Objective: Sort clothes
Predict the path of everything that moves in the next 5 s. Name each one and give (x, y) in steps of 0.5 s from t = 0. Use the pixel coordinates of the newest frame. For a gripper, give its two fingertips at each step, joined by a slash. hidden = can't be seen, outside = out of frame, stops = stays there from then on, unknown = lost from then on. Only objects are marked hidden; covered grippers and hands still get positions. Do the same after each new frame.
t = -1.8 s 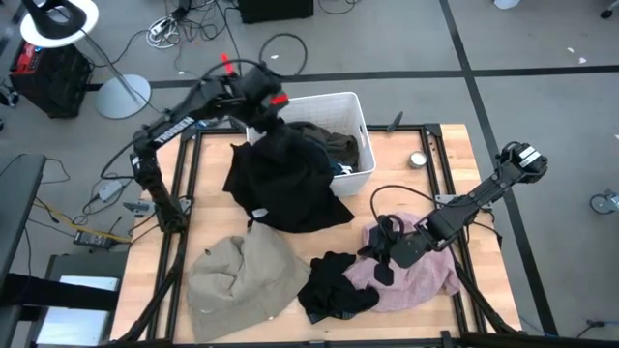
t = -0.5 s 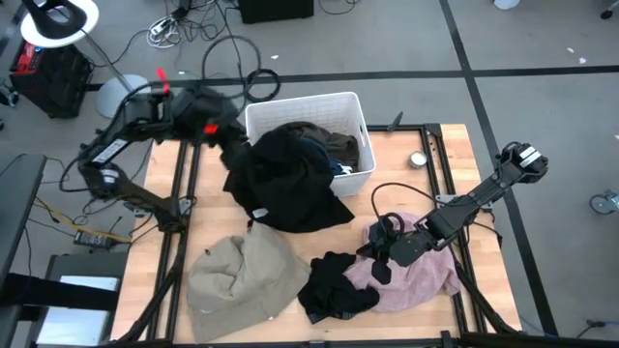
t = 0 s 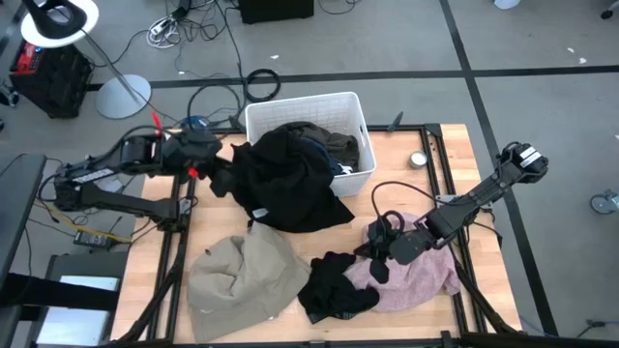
large black garment: (284, 185) (284, 185) (284, 185) (282, 183) (280, 181) (287, 174) (293, 167) (299, 159) stops
robot's left gripper: (233, 163)/(236, 167) (227, 174)/(234, 182) (238, 178)/(246, 188) (243, 190)/(243, 191) (236, 161)/(236, 161) (257, 104)/(257, 104) (291, 52)/(291, 52) (295, 121)/(295, 122) (302, 156)/(303, 158) (300, 155)/(304, 160) (287, 133)/(291, 139)

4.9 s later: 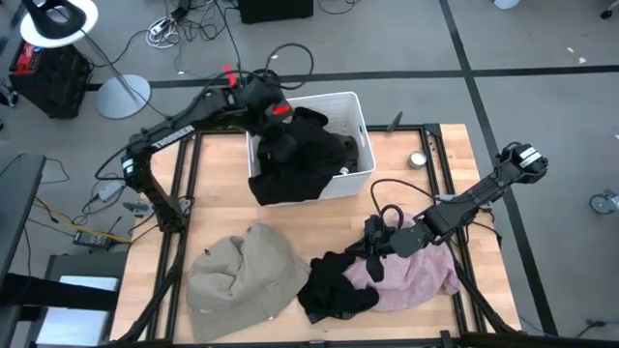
robot's left gripper: (290, 135)/(294, 140) (267, 144)/(267, 145) (250, 172)/(250, 172) (241, 195)/(241, 195) (252, 205)/(255, 208) (250, 197)/(255, 202) (255, 196)/(260, 202) (264, 200)/(264, 201) (271, 214)/(271, 214) (270, 147)/(270, 147) (292, 132)/(292, 132)

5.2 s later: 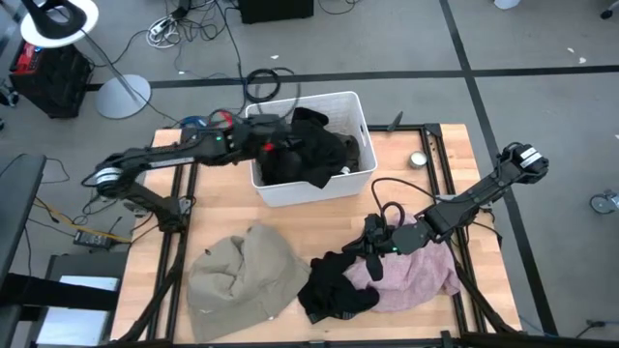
robot's left gripper: (302, 140)/(302, 140) (310, 159)/(310, 159) (317, 166)/(318, 167) (315, 164)/(319, 167) (301, 147)/(305, 151) (272, 180)/(275, 187) (248, 211)/(250, 218) (231, 218)/(232, 225) stops
robot's right gripper: (342, 250)/(342, 250) (342, 250)/(342, 250) (342, 250)/(343, 250) (343, 250)/(343, 250) (342, 249)/(342, 249) (343, 244)/(343, 244) (340, 229)/(340, 229) (335, 249)/(336, 249) (334, 268)/(338, 257) (327, 272)/(328, 270) (334, 242)/(334, 242)

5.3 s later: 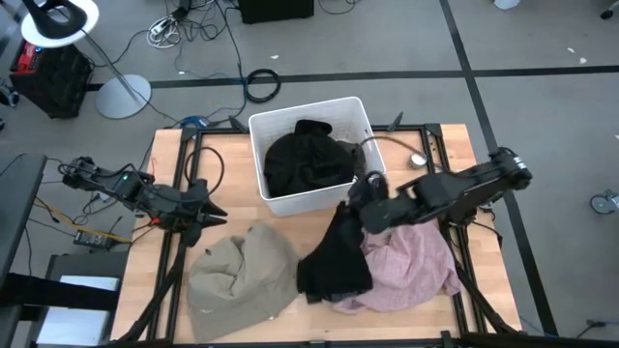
small black garment: (337, 261) (333, 175) (336, 159) (338, 143) (336, 133) (333, 148) (329, 158) stops
robot's left gripper: (228, 215)/(228, 222) (228, 213)/(228, 219) (231, 207)/(232, 214) stops
robot's right gripper: (340, 210)/(340, 210) (329, 134)/(330, 134) (346, 69)/(346, 69) (332, 60)/(332, 60) (328, 54)/(328, 54) (320, 98)/(320, 98) (305, 155)/(305, 155) (301, 172)/(303, 171) (306, 141)/(311, 137) (333, 151)/(338, 148) (363, 204)/(369, 201)

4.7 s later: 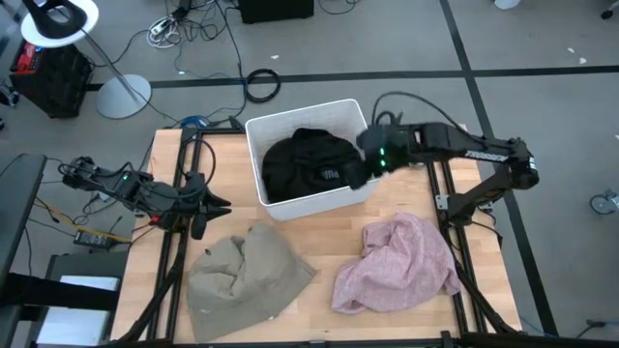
pink shirt: (399, 268) (399, 268) (399, 268) (399, 268) (397, 267) (394, 267) (391, 266) (391, 241) (376, 187) (354, 130) (342, 101)
robot's left gripper: (232, 204)/(232, 210) (232, 204)/(232, 210) (232, 204)/(232, 210) (232, 206)/(232, 212) (232, 206)/(232, 212) (232, 205)/(232, 211) (232, 202)/(233, 208) (232, 202)/(233, 208) (232, 201)/(233, 207) (232, 192)/(234, 198) (232, 189)/(234, 194)
robot's right gripper: (346, 174)/(352, 170) (372, 222)/(378, 218) (377, 240)/(389, 229) (398, 255)/(418, 254) (396, 261)/(414, 261) (390, 264)/(405, 266) (394, 260)/(396, 260) (401, 232)/(403, 232) (385, 179)/(387, 179) (363, 95)/(364, 94) (352, 62)/(352, 61)

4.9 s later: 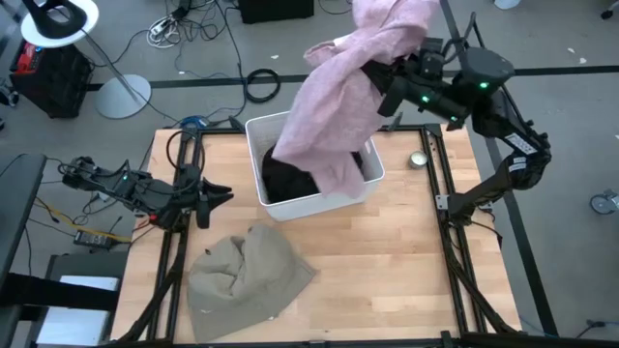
pink shirt: (348, 93) (316, 133) (309, 161) stops
robot's left gripper: (232, 190)/(234, 195) (232, 186)/(234, 192) (232, 186)/(234, 192) (231, 187)/(233, 192) (231, 187)/(233, 192) (232, 196)/(234, 202) (232, 209)/(233, 214) (236, 225)/(236, 229) (245, 209)/(249, 215) (249, 226)/(254, 232) (245, 262)/(251, 269)
robot's right gripper: (360, 59)/(361, 58) (318, 113)/(319, 112) (303, 167)/(304, 166) (299, 170)/(302, 168) (302, 145)/(310, 140) (322, 141)/(332, 135) (340, 181)/(349, 175) (356, 209)/(364, 204) (371, 236)/(377, 230) (381, 253)/(386, 246) (386, 261)/(390, 253)

